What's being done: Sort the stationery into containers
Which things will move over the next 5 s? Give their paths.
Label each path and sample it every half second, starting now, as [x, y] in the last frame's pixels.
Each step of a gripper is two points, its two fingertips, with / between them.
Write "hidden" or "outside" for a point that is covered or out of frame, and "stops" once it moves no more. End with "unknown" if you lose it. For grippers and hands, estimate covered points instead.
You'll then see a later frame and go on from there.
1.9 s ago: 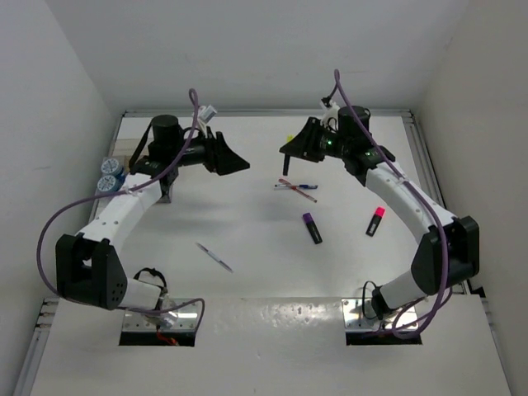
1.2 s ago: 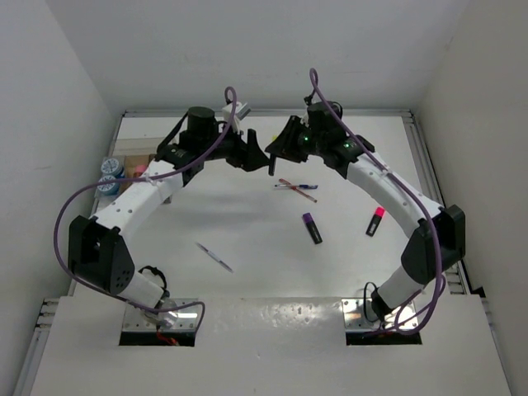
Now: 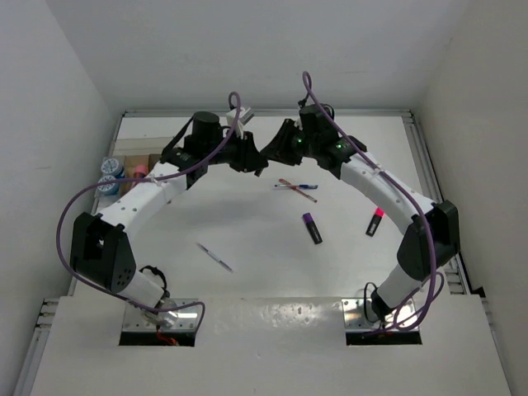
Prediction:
yellow highlighter: [264, 158] [207, 153] [159, 163] [154, 186] [159, 182] [159, 182] hidden hidden hidden [159, 182] [159, 182]
purple highlighter: [312, 229] [312, 229] [312, 229] [312, 229] [312, 229] [302, 207] [280, 166] [266, 163] [259, 163] [200, 148] hidden
robot's left gripper: [263, 160]/[267, 162] [202, 155]/[207, 156] [156, 166]/[162, 166] [148, 172]/[167, 173] [150, 155]/[171, 157] [176, 148]/[193, 153] [238, 164]/[251, 176] [249, 165]/[263, 173] [258, 164]/[263, 167] [205, 153]/[208, 153] [155, 165]/[159, 165]
robot's right gripper: [262, 153]/[267, 155] [293, 145]/[307, 151] [308, 213]/[322, 212] [308, 222]/[321, 219] [304, 227]/[314, 223] [305, 219]/[309, 218] [272, 153]/[277, 154] [265, 155]/[269, 157] [257, 156]/[261, 158] [301, 141]/[314, 148] [347, 194]/[361, 200]

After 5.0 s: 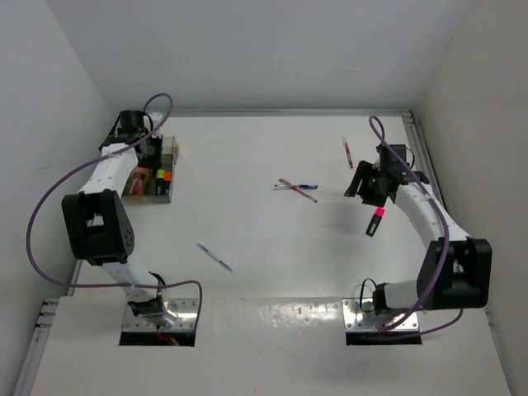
pink highlighter: [375, 221] [375, 221] [375, 221] [355, 194] [314, 158] [288, 149] [272, 146] [248, 143] [177, 142] hidden [152, 183]
robot's left gripper: [155, 165]/[159, 165] [146, 172]/[163, 173] [156, 145]/[175, 148] [173, 139]/[191, 144] [252, 158]/[264, 171] [266, 160]/[278, 169] [271, 159]/[280, 166] [267, 160]/[270, 162] [174, 159]/[178, 159] [157, 187]/[160, 187] [151, 169]/[176, 171]
robot's right gripper: [347, 194]/[362, 200] [367, 204]/[380, 209] [371, 220]/[381, 224] [363, 209]/[368, 211] [308, 146]/[312, 147] [285, 147]/[289, 148] [273, 150]/[278, 151] [267, 146]/[280, 151] [306, 143]/[319, 148] [328, 161]/[338, 164] [343, 160]/[349, 161]

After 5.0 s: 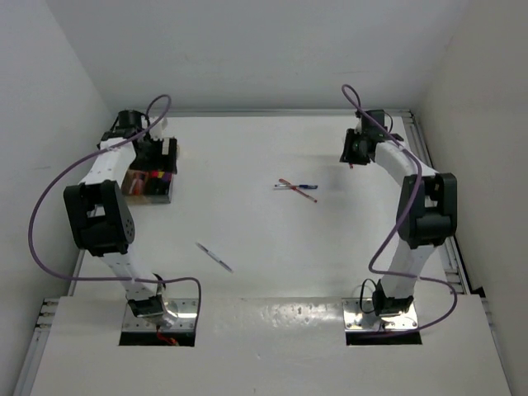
red pen with clear cap: [347, 153] [347, 153] [346, 154] [343, 157] [310, 163] [270, 193] [260, 201] [256, 202] [254, 196] hidden hidden
robot's left gripper: [151, 169]/[176, 171] [166, 147]/[190, 153] [168, 148]/[192, 154] [177, 139]/[198, 153] [214, 148]/[221, 176] [247, 177]/[244, 194] [253, 186]/[249, 199] [252, 191]/[250, 201] [243, 187]/[242, 190] [169, 126]/[169, 129] [141, 133]/[141, 136]
robot's right gripper: [343, 160]/[350, 161] [350, 153]/[356, 153] [349, 155]/[353, 155] [344, 159]/[344, 159] [294, 159]/[294, 159] [266, 195]/[266, 195] [261, 200]/[261, 200] [257, 200]/[257, 200] [254, 201]/[261, 197] [288, 162]/[297, 162] [291, 167]/[300, 168]

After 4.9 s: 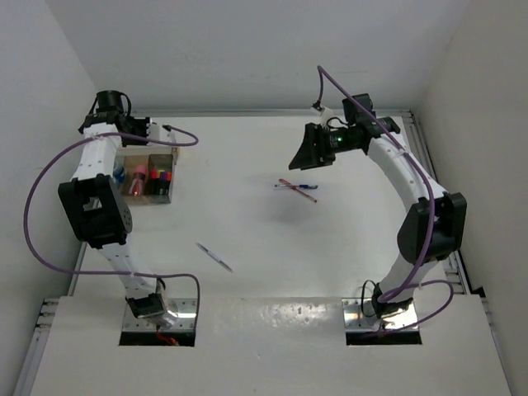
grey-purple pen: [214, 257] [214, 257] [214, 257] [214, 257] [214, 257] [214, 257] [216, 255] [223, 249] [237, 209] [252, 163] [249, 144]
robot's left gripper: [141, 133]/[141, 136] [142, 140]/[142, 142] [140, 136]/[141, 147] [137, 113]/[143, 126] [84, 104]/[109, 109] [93, 118]/[118, 120] [94, 120]/[119, 122] [95, 120]/[120, 122] [119, 123]/[138, 126] [185, 135]/[193, 143] [213, 136]/[218, 145]
robot's right gripper: [290, 167]/[300, 167] [290, 170]/[300, 172] [291, 173]/[301, 174] [271, 196]/[279, 191] [234, 243]/[243, 231] [216, 260]/[222, 248] [220, 258]/[224, 250] [225, 249]/[225, 249] [265, 175]/[265, 175] [268, 161]/[268, 161] [239, 151]/[239, 151]

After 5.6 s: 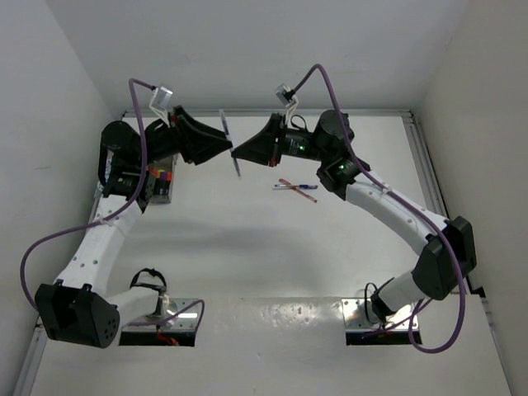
grey-purple pen: [230, 144] [227, 144] hidden hidden hidden [153, 150] stops
robot's left gripper: [227, 135]/[230, 143] [234, 137]/[234, 139] [196, 87]/[198, 90] [146, 121]/[147, 123] [145, 132]/[145, 135] [147, 136]/[149, 144] [144, 93]/[157, 109] [178, 104]/[194, 119] [185, 110]/[201, 123] stops
robot's right gripper: [232, 152]/[232, 152] [229, 152]/[229, 152] [270, 144]/[278, 139] [305, 159]/[315, 157] [311, 160]/[321, 159] [310, 163]/[320, 163] [299, 173]/[307, 169] [307, 186]/[312, 181] [312, 187]/[316, 181] [310, 188]/[313, 181] [308, 184]/[309, 183]

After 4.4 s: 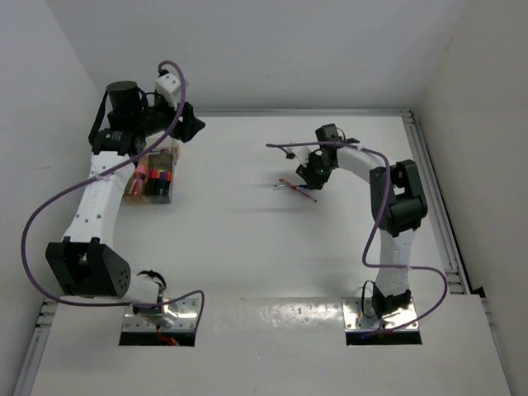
blue pen: [295, 186] [295, 180] [295, 166] [273, 140] [248, 119] [243, 118] [242, 120] [164, 127] [145, 136] [147, 141] [149, 147]
robot's left gripper: [188, 110]/[204, 123] [189, 109]/[204, 122] [188, 105]/[203, 117] [210, 120]/[219, 125] [238, 114]/[243, 119] [242, 104]/[246, 109] [245, 114]/[246, 114] [165, 113]/[166, 115] [152, 133]/[153, 134] [154, 137]/[155, 143] [156, 121]/[167, 139]
robot's right gripper: [310, 187]/[313, 180] [308, 185]/[309, 183] [309, 176]/[309, 175] [277, 139]/[277, 139] [247, 132]/[248, 132] [245, 137]/[246, 137] [245, 147]/[250, 143] [293, 155]/[304, 152] [302, 166]/[313, 164] [303, 168]/[315, 167] [296, 187]/[306, 181]

